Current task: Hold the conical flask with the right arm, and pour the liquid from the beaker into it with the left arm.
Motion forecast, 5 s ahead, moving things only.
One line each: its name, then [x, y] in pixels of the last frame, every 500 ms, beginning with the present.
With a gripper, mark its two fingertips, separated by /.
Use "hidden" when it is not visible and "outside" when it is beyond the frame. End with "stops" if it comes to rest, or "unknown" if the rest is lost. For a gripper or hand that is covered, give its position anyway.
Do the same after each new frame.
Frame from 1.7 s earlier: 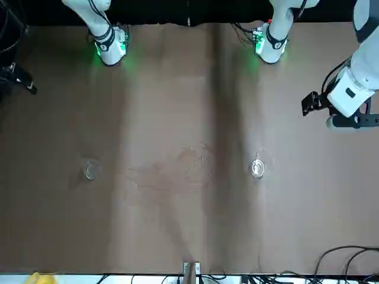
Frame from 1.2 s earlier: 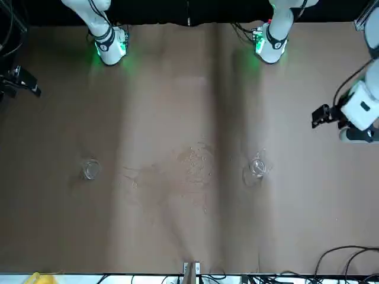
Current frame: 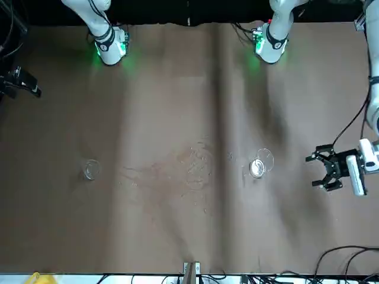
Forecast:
clear glass beaker: [261, 164] [261, 164] [261, 164] [261, 164] [260, 165] [259, 165] [258, 166] [255, 168] [253, 168] [249, 166] [238, 156]
left gripper: [40, 96]/[15, 97] [40, 96]/[15, 97] [41, 96]/[16, 97] [42, 94]/[17, 97] [42, 90]/[17, 96] [42, 89]/[16, 96] [41, 89]/[16, 95] [41, 89]/[15, 95] [41, 89]/[15, 95] [40, 89]/[15, 95] [48, 96]/[23, 103]
right gripper: [306, 159]/[312, 184] [292, 156]/[295, 180] [279, 153]/[280, 177] [271, 153]/[272, 175] [265, 154]/[266, 176] [261, 155]/[262, 177] [258, 156]/[258, 178] [255, 158]/[255, 180] [253, 158]/[252, 181] [253, 153]/[247, 181] [242, 143]/[235, 172]

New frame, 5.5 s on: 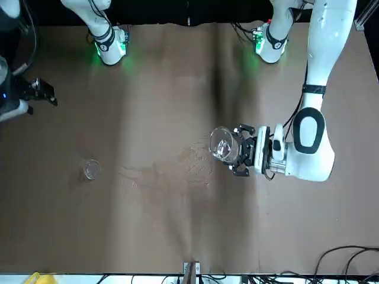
clear glass beaker: [224, 146] [217, 138] [212, 136] stops
small glass conical flask: [91, 169] [91, 169] [91, 169] [91, 169] [91, 169] [91, 169] [91, 169] [91, 169] [93, 168] [95, 167] [108, 167]
left gripper: [56, 105]/[32, 113] [54, 119]/[36, 134] [56, 130]/[46, 151] [64, 135]/[59, 160] [71, 136]/[69, 162] [75, 144]/[71, 166] [81, 147]/[78, 168] [84, 149]/[81, 166] [87, 151]/[85, 165] [90, 154]/[89, 165] [104, 155]/[103, 165]
right gripper: [229, 133]/[223, 163] [221, 127]/[216, 156] [215, 125]/[210, 154] stops

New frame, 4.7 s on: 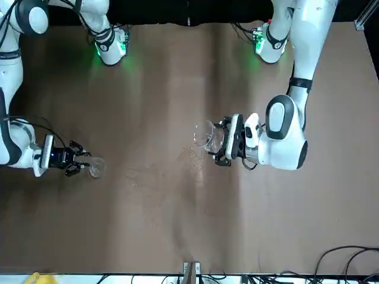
clear glass beaker: [209, 136] [209, 135] [208, 134] [204, 134] [202, 134] [199, 134] [199, 136] [200, 141] [200, 141] [200, 141] [202, 137]
small glass conical flask: [96, 166] [113, 167] [133, 168] [153, 168] [169, 165] [184, 161] [185, 161] [187, 156] stops
left gripper: [91, 154]/[90, 164] [110, 155]/[110, 165] [131, 156]/[131, 167] [153, 157]/[154, 169] [171, 154]/[172, 166] [189, 151]/[190, 162] [190, 150]/[191, 162] [190, 145]/[192, 157] [192, 143]/[193, 155] stops
right gripper: [214, 125]/[208, 153] [214, 125]/[209, 152] [213, 124]/[207, 151] [210, 123]/[204, 150] [207, 123]/[202, 149] [204, 122]/[200, 149] [203, 123]/[201, 150] [204, 126]/[204, 152] [204, 126]/[205, 152] [204, 125]/[206, 151] [204, 122]/[207, 148]

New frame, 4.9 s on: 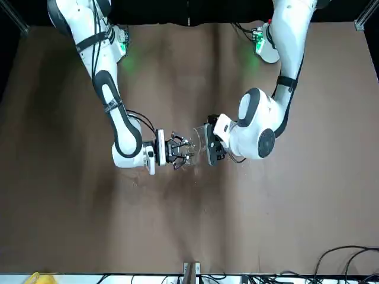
clear glass beaker: [202, 139] [201, 132] [202, 132] [203, 133] [203, 132] [205, 130] [206, 129] stops
left gripper: [193, 143]/[194, 154] [194, 143]/[194, 154] [193, 142]/[194, 154] [193, 141]/[194, 153] [194, 141]/[195, 152] [194, 140]/[195, 152] [195, 138]/[196, 150] [196, 137]/[197, 148] [197, 136]/[199, 147] [198, 135]/[200, 146] [199, 134]/[201, 145]
right gripper: [204, 124]/[207, 150] [204, 117]/[207, 144] [203, 117]/[208, 143] [203, 117]/[209, 143] [203, 116]/[210, 143] [204, 115]/[212, 141] [205, 113]/[213, 139] [206, 112]/[213, 138] stops

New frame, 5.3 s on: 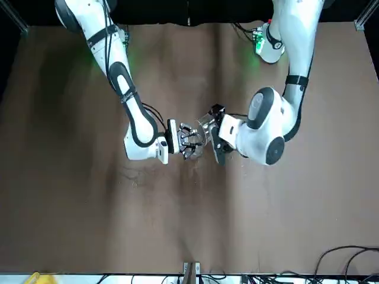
clear glass beaker: [208, 128] [217, 137] [239, 151] [256, 163] [263, 169] [262, 168] stops
small glass conical flask: [194, 147] [190, 151] [177, 159] [144, 166] [110, 165] [91, 161] stops
left gripper: [200, 133]/[202, 144] [196, 137]/[197, 148] [182, 147]/[183, 158] [144, 151]/[145, 162] [107, 151]/[108, 162] [86, 147]/[85, 158] [83, 142]/[83, 155] [78, 138]/[79, 156] [72, 135]/[72, 159] [66, 136]/[69, 162] [66, 135]/[65, 161]
right gripper: [209, 113]/[216, 140] [217, 120]/[219, 150] [242, 135]/[240, 168] [259, 148]/[253, 179] [265, 156]/[260, 184] [262, 159]/[260, 183] [258, 159]/[258, 181] [258, 158]/[257, 181] [258, 158]/[258, 181] [259, 159]/[259, 181] [265, 159]/[264, 182]

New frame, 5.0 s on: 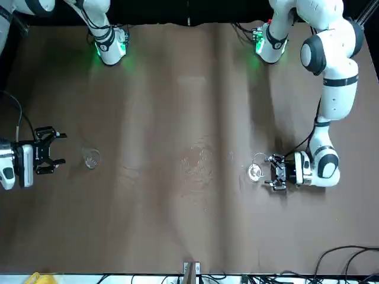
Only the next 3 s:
left gripper: [66, 135]/[65, 161] [65, 135]/[54, 156] [64, 127]/[47, 142] [62, 114]/[42, 125] [61, 101]/[37, 107] [57, 97]/[31, 101] [53, 96]/[27, 98]
right gripper: [265, 159]/[264, 182] [283, 157]/[282, 182] [290, 149]/[294, 168] [291, 138]/[304, 147] [292, 127]/[313, 127] [299, 108]/[323, 107] [304, 93]/[330, 93]

